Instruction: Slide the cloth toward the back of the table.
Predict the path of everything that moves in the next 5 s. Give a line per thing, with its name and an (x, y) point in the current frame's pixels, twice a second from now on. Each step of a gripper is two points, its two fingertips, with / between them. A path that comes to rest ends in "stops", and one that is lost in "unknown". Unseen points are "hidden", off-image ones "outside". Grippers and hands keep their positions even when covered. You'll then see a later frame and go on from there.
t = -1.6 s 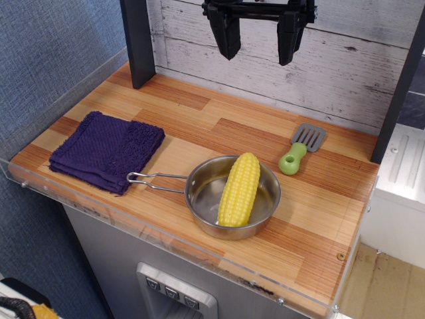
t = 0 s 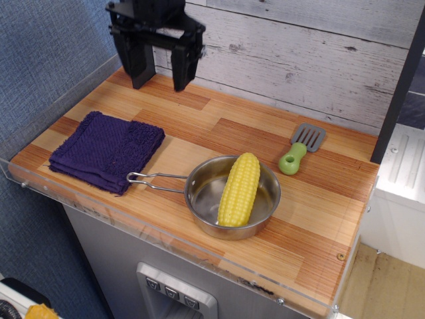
folded purple cloth: (107, 151) (107, 151) (107, 151) (107, 151) (107, 151) (107, 150) (106, 148) (117, 140) (143, 130) (150, 125) (152, 122)
black robot gripper: (135, 78)/(179, 91) (102, 96)/(143, 110) (67, 114)/(106, 122) (72, 133)/(112, 142) (92, 153)/(131, 168) (101, 160)/(140, 172) (99, 158)/(137, 169) (110, 149)/(148, 160) (138, 138)/(175, 147) (146, 129)/(184, 134) (151, 120)/(191, 122)

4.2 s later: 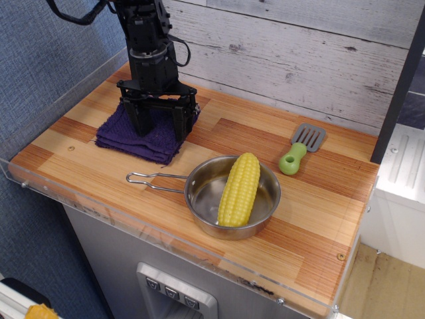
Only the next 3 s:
black robot gripper: (143, 135)/(181, 142) (148, 126)/(187, 129) (153, 108)/(193, 110) (155, 76)/(198, 79) (158, 45)/(203, 49) (156, 32)/(200, 36) (155, 25)/(198, 29)

